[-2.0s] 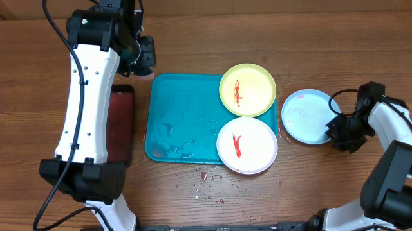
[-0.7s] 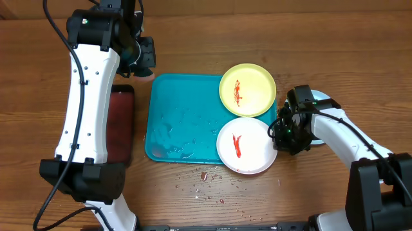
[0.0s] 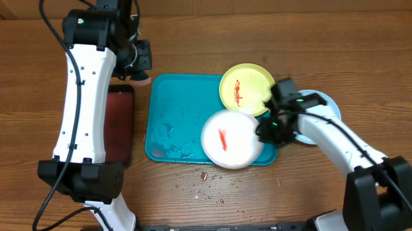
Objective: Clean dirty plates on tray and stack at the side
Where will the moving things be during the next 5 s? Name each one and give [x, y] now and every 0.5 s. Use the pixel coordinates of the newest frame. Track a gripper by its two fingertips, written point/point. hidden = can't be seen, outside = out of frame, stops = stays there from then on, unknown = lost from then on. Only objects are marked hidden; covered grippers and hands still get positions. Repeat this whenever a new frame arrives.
white plate: [232, 139] [191, 126] [192, 129] [192, 118] [189, 123] [186, 129] [186, 129] [186, 126] [193, 119] stops
pink sponge: [140, 77] [136, 82] [144, 94] [170, 110] [174, 118] [173, 120] [183, 132] [172, 128] [180, 119] [193, 115] [183, 114]
robot's left gripper: [140, 69]/[140, 69] [137, 75]/[137, 75] [146, 88]/[146, 88] [172, 105]/[172, 105] [177, 113]/[177, 113] [173, 118]/[173, 118] [191, 134]/[191, 134] [161, 128]/[161, 128] [189, 120]/[189, 120] [192, 109]/[192, 109] [185, 118]/[185, 118]
robot's right gripper: [261, 139]/[262, 139] [221, 134]/[221, 134] [218, 126]/[225, 128] [222, 126]/[222, 126] [217, 132]/[217, 132] [216, 133]/[216, 133] [217, 134]/[217, 134] [216, 132]/[216, 132] [221, 129]/[221, 129] stops

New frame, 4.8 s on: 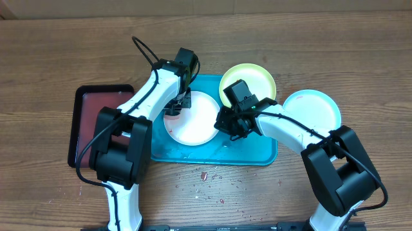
white plate: [192, 118] [192, 119] [196, 128] [203, 125] [211, 112] [207, 97] [206, 86] [203, 93] [197, 119] [194, 127] [191, 128]
pink sponge: [173, 111] [198, 119] [165, 68] [161, 71] [157, 73] stops
robot's left gripper: [171, 107]/[171, 107] [198, 119]/[198, 119] [166, 67]/[166, 67] [159, 71]/[159, 71] stops
robot's right gripper: [221, 128]/[221, 128] [221, 129]/[221, 129] [225, 135]/[225, 135] [228, 125]/[228, 125] [234, 113]/[234, 113] [231, 103]/[231, 103] [230, 98]/[230, 98] [228, 100]/[228, 100] [227, 121]/[227, 121] [214, 130]/[223, 132] [221, 119]/[230, 121]

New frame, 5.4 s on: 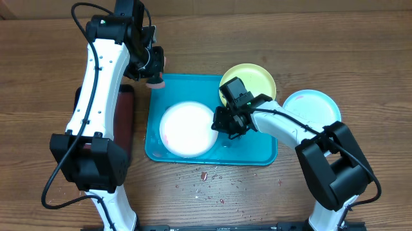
white plate: [189, 129] [189, 126] [190, 123] [190, 119] [191, 117] [191, 113] [196, 123] [194, 123] [197, 107] [206, 113] [246, 115]
pink sponge: [156, 76] [163, 94] [170, 112] [176, 127] [178, 124] [171, 106] [170, 86] [170, 91] stops
robot's left gripper: [157, 73]/[157, 73] [168, 89]/[168, 89] [171, 118]/[171, 118] [187, 139]/[187, 139] [178, 124]/[178, 124] [169, 101]/[170, 101] [171, 72]/[171, 72] [171, 85]/[171, 85] stops
robot's right gripper: [219, 127]/[219, 127] [219, 128]/[219, 128] [219, 128]/[219, 128] [219, 128]/[219, 128] [219, 128]/[219, 128] [218, 127]/[218, 127] [224, 132]/[224, 132] [224, 126]/[224, 126] [227, 113]/[227, 113] [234, 120]/[234, 120] [291, 108]/[291, 108]

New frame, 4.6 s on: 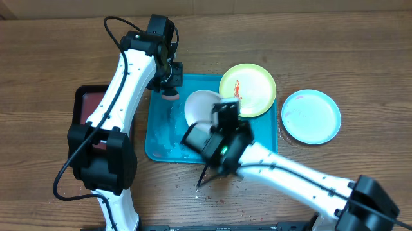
white plate: [208, 115] [255, 115] [302, 116] [312, 116] stops
yellow plate: [248, 90] [248, 90] [248, 90] [247, 90] [245, 89] [244, 89] [229, 114] [223, 116] stops
pink sponge: [170, 93] [170, 93] [170, 93] [170, 93] [170, 93] [170, 93] [147, 92] [105, 114] [111, 124] [115, 135] [120, 133]
robot's left gripper: [171, 86]/[171, 86] [171, 86]/[172, 86] [172, 86]/[172, 86] [172, 86]/[172, 86] [172, 86]/[172, 86] [172, 86]/[172, 86] [148, 86]/[148, 86] [103, 105]/[104, 105] [109, 118]/[109, 118] [115, 131]/[115, 131] [121, 132]/[121, 132]
robot's right gripper: [239, 122]/[239, 122] [311, 109]/[311, 109] [341, 133]/[342, 133] [323, 113]/[336, 124] [274, 98]/[285, 104] [262, 108]/[267, 111] [255, 126]/[257, 127] [244, 112]/[258, 115] [257, 111]/[272, 115] stops

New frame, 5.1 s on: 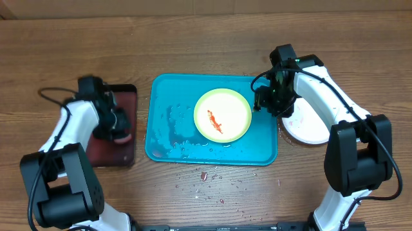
yellow plate: [223, 116] [223, 116] [206, 125] [204, 112] [196, 113] [193, 114] stops
pink sponge: [122, 133] [113, 80] [165, 88] [174, 101] [180, 114] [183, 118] [192, 123] [186, 126] [201, 108] [174, 122] [186, 110]
robot's left gripper: [121, 128]/[121, 128] [116, 78]/[116, 78] [167, 87]/[167, 87] [174, 102]/[174, 102] [178, 112]/[178, 112] [194, 118]/[195, 118] [181, 115]/[181, 115] [183, 121]/[183, 121] [201, 103]/[201, 103] [172, 119]/[173, 119] [203, 111]/[203, 111]
robot's right gripper: [255, 111]/[273, 115] [249, 110]/[265, 112] [234, 123]/[234, 123] [232, 119]/[232, 119] [222, 124]/[222, 124] stops

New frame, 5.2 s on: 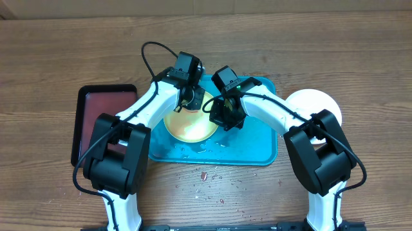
yellow plate: [191, 116] [191, 116] [191, 116] [191, 116] [191, 116] [191, 116] [191, 117] [193, 118] [191, 116] [176, 111] [156, 105]
pink sponge: [192, 105] [181, 116] [178, 119] [177, 120] [186, 113] [183, 115] [181, 117] [171, 92] [140, 72] [108, 73] [59, 66]
robot's left gripper: [191, 98]/[191, 98] [178, 112]/[179, 112] [194, 107]/[195, 107] [174, 112]/[174, 112] [208, 112]/[208, 112] [173, 107]/[173, 107] [189, 125]/[189, 125] [169, 78]/[169, 78] [136, 72]/[136, 72] [112, 76]/[112, 76] [55, 66]/[55, 66]
robot's right gripper: [221, 125]/[221, 125] [221, 125]/[221, 125] [221, 125]/[221, 125] [221, 125]/[221, 125] [221, 125]/[221, 125] [221, 125]/[221, 125] [221, 125]/[221, 125] [221, 125]/[221, 125] [226, 111]/[226, 111] [207, 110]/[207, 110] [184, 102]/[184, 102]

